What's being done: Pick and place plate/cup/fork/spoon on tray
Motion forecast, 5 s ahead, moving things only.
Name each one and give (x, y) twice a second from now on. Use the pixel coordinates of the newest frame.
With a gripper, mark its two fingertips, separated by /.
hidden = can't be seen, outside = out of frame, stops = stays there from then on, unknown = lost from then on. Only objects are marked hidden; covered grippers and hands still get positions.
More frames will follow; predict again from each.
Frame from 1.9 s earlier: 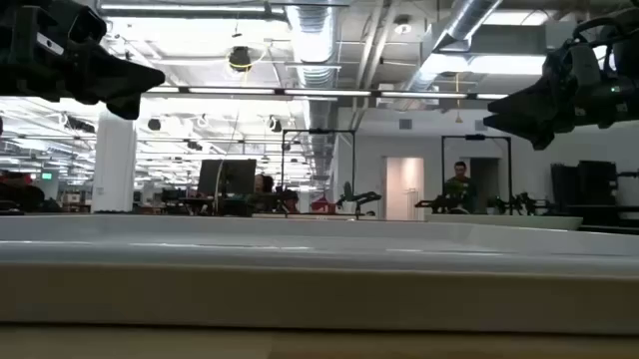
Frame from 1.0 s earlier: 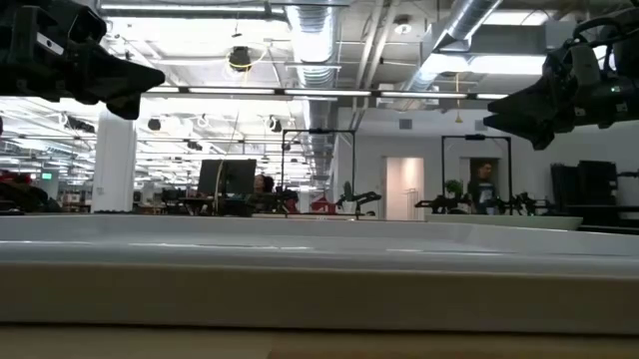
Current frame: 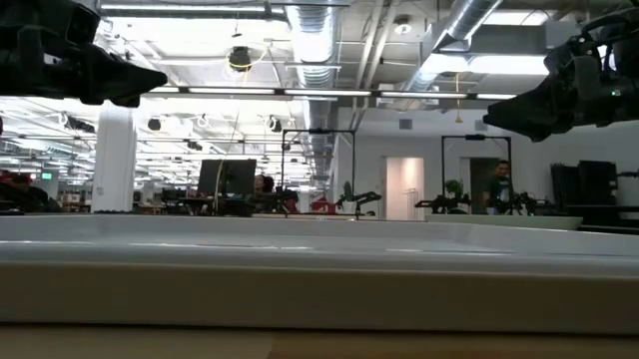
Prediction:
robot's left gripper: (165, 82)/(165, 82) (164, 80)/(164, 80) (168, 82)/(168, 82) (174, 78)/(174, 78) (174, 66)/(173, 58) (172, 54)/(169, 22) (182, 30)/(184, 4) (194, 64)/(202, 39) (193, 75)/(203, 53) (191, 80)/(201, 59) (190, 83)/(200, 63)
robot's right gripper: (488, 112)/(483, 122) (488, 112)/(483, 122) (488, 102)/(484, 122) (485, 85)/(483, 108) (486, 74)/(484, 100) (481, 83)/(498, 93) (472, 91)/(490, 97) (368, 128)/(392, 141) (344, 198)/(373, 205) (338, 208)/(367, 210) (335, 234)/(364, 236)

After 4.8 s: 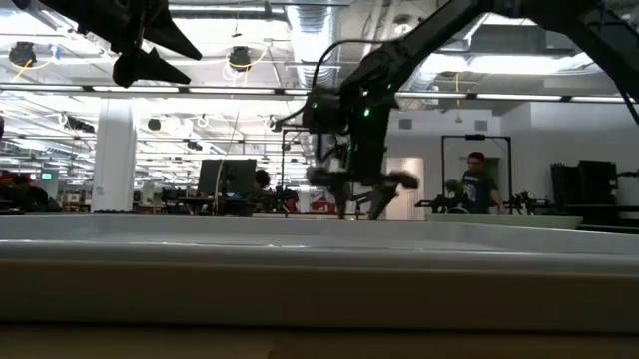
spoon with orange handle: hidden hidden hidden hidden (459, 177) (485, 167) (528, 150) (540, 177) (527, 206) (480, 226) (405, 237)
robot's left gripper: (190, 82)/(200, 61) (190, 84)/(200, 64) (190, 84)/(200, 64) (192, 81)/(202, 61) (193, 85)/(205, 63) (200, 93)/(211, 68) stops
robot's right gripper: (336, 228)/(366, 230) (344, 236)/(357, 237) (350, 229)/(350, 229) (357, 184)/(357, 184) (397, 173)/(398, 173) (553, 162)/(553, 162) (518, 149)/(519, 149) (518, 195)/(519, 195) (498, 218)/(498, 218) (480, 230)/(485, 228) (424, 238)/(451, 230)

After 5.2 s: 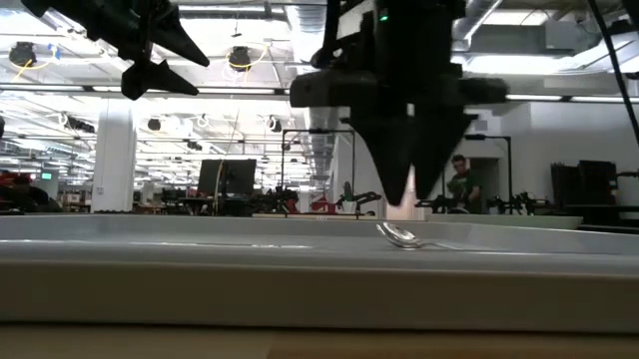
robot's right gripper: (394, 203)/(422, 196) (362, 209)/(385, 202) (372, 215)/(392, 207) (395, 224)/(412, 214) (383, 213)/(401, 205) (375, 212)/(394, 209) (403, 244)/(421, 239) (417, 245)/(435, 239) (418, 256)/(437, 251) (431, 245)/(449, 240) (380, 179)/(396, 177)

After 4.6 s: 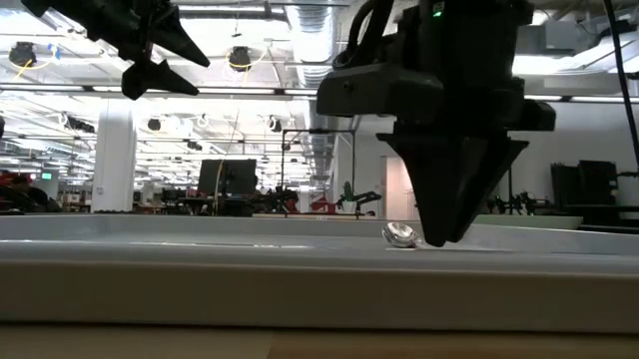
robot's left gripper: (198, 92)/(208, 67) (200, 90)/(209, 64) (205, 82)/(214, 53) (207, 80)/(217, 51) (203, 91)/(214, 65) (200, 94)/(210, 69) stops
robot's right gripper: (433, 242)/(451, 237) (376, 149)/(390, 147) (414, 66)/(424, 66) (340, 138)/(353, 148) (298, 185)/(316, 189) (288, 221)/(307, 224) (295, 225)/(307, 227) (271, 222)/(289, 227) (301, 232)/(317, 232) (302, 234)/(314, 234) (308, 229)/(309, 229)

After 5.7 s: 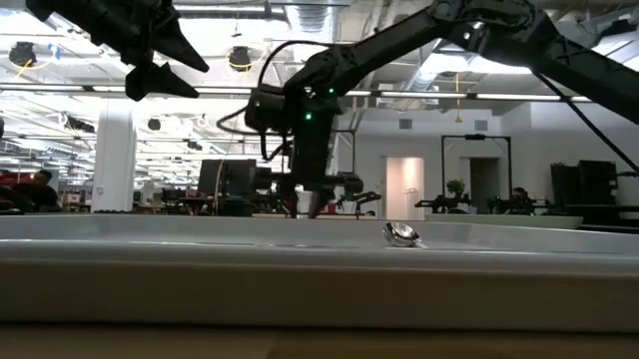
fork with orange handle: hidden hidden hidden (322, 178) (364, 141) (379, 156) (376, 202) (370, 230) (359, 235) stops
robot's right gripper: (290, 224)/(306, 225) (288, 245)/(303, 245) (294, 231)/(295, 231) (313, 173)/(313, 173) (358, 147)/(359, 147) (345, 198)/(350, 199) (361, 207)/(368, 208) (360, 229)/(367, 229) (359, 249)/(366, 250) (359, 251)/(372, 253) (350, 250)/(379, 254)

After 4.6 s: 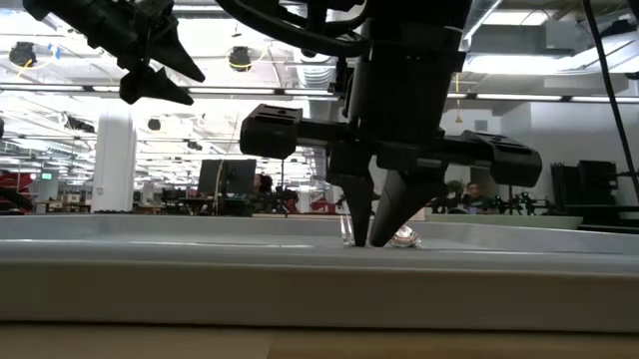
robot's left gripper: (193, 102)/(203, 82) (193, 102)/(203, 82) (193, 102)/(203, 82) (194, 101)/(204, 80) (194, 100)/(203, 77) (116, 75)/(96, 18) outside outside outside outside outside
robot's right gripper: (358, 252)/(374, 254) (350, 248)/(383, 252) (366, 198)/(406, 200) (359, 33)/(380, 38) outside (501, 59)/(518, 64) (505, 101)/(523, 108) (487, 97)/(504, 105) (482, 93)/(497, 101) (477, 99)/(493, 107) (469, 131)/(486, 137)

